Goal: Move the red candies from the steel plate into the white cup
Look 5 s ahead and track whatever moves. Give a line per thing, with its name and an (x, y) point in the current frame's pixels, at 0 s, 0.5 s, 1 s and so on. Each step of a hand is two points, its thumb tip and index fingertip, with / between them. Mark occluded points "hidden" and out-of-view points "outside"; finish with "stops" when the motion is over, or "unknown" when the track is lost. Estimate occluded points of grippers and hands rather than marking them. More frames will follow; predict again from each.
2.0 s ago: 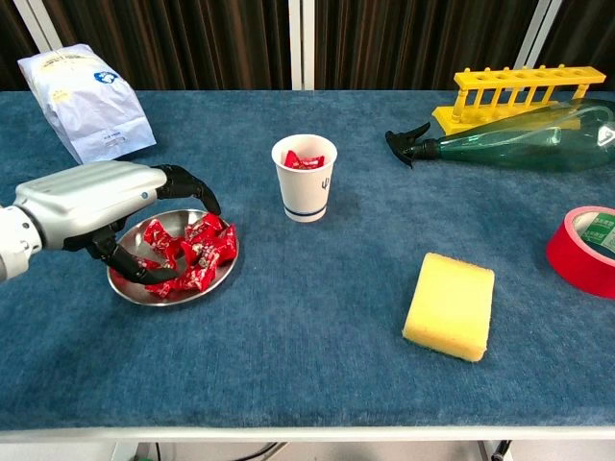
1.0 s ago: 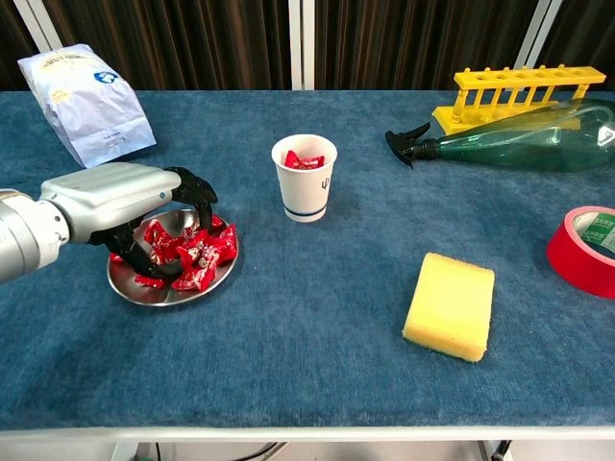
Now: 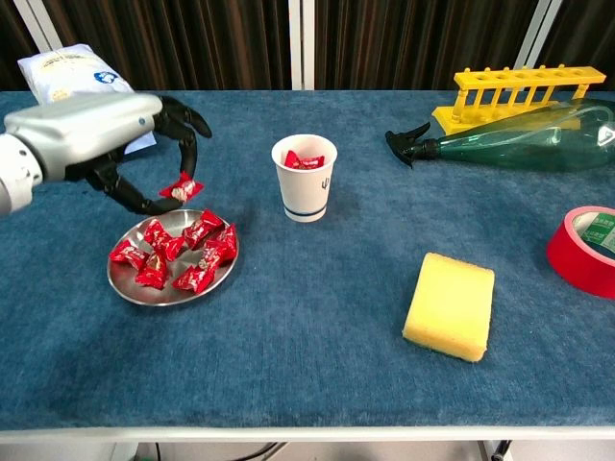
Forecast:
red wrapped candy: (182, 189) (274, 131) (312, 141) (315, 160) stops
red wrapped candy: (193, 279) (193, 279) (193, 279) (194, 279) (195, 280) (186, 286) (193, 286) (204, 254) (218, 177) (276, 128) (285, 133)
red wrapped candy: (211, 255) (211, 255) (211, 255) (211, 256) (211, 258) (210, 268) (221, 268) (231, 239) (247, 173) (301, 133) (306, 139)
robot hand: (180, 202)/(186, 178) (272, 142)/(279, 113) (291, 145)/(312, 107) (250, 188)/(275, 149) (197, 257)/(223, 222) (171, 292)/(197, 263) (179, 295)/(198, 273) (194, 265)/(203, 243) (211, 187)/(217, 165) (269, 139)/(275, 118) (280, 141)/(284, 124)

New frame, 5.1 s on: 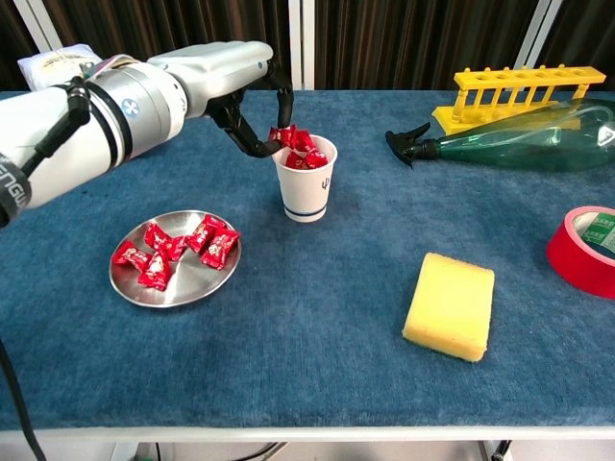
red wrapped candy: (283, 136) (292, 143) (298, 148) stops
red wrapped candy: (156, 272) (156, 272) (156, 272) (156, 272) (156, 272) (158, 272) (158, 271) (162, 266) (219, 172) (276, 131) (292, 144)
robot hand: (280, 144)/(283, 128) (288, 150)/(296, 130) (278, 149)/(298, 121) (191, 184)/(216, 150) (149, 243)/(175, 213) (158, 276)/(184, 250) (154, 291)/(170, 257) (156, 279)/(170, 251) (211, 185)/(224, 156) (271, 145)/(279, 116) (282, 149)/(301, 104)

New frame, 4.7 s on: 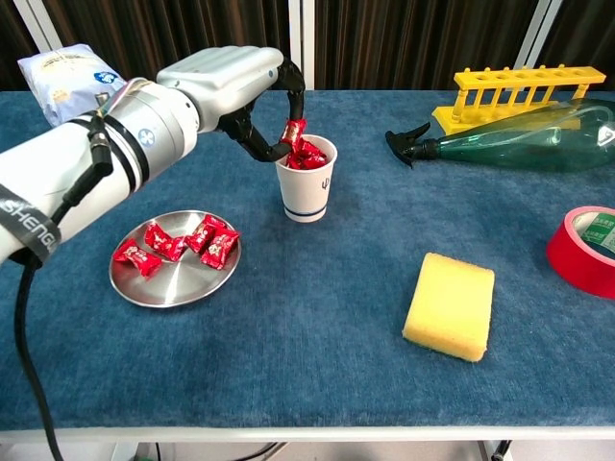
red wrapped candy: (293, 134) (291, 150) stops
red wrapped candy: (137, 257) (137, 257) (137, 257) (137, 258) (137, 259) (138, 263) (143, 255) (202, 159) (294, 133) (292, 143) (290, 151)
robot hand: (289, 148)/(296, 120) (277, 150)/(305, 93) (152, 200)/(178, 166) (133, 247)/(154, 220) (130, 271)/(147, 247) (135, 275)/(148, 254) (142, 266)/(152, 247) (200, 172)/(209, 151) (295, 143)/(302, 123) (291, 153)/(304, 131) (278, 156)/(300, 125)

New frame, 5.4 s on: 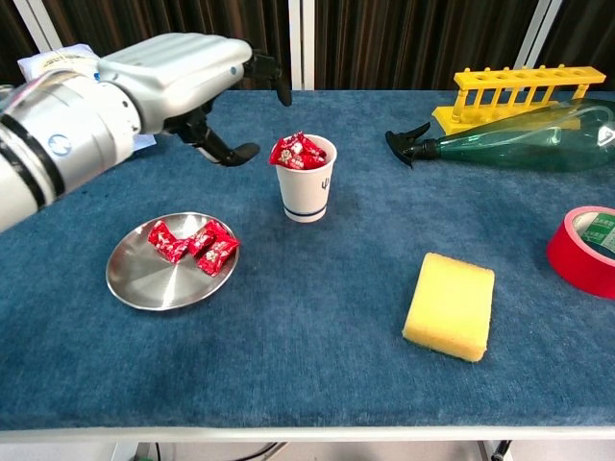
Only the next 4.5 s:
red wrapped candy: (168, 242) (168, 242) (168, 242) (167, 243) (164, 246) (173, 204) (238, 137) (295, 121) (302, 135) (310, 143)
robot hand: (258, 148)/(287, 104) (169, 207)/(196, 175) (152, 247)/(180, 220) (153, 255)/(177, 233) (151, 256)/(165, 237) (163, 213)/(171, 194) (229, 146)/(236, 128) (286, 130)/(291, 112) (293, 144)/(299, 125) (289, 142)/(303, 122)

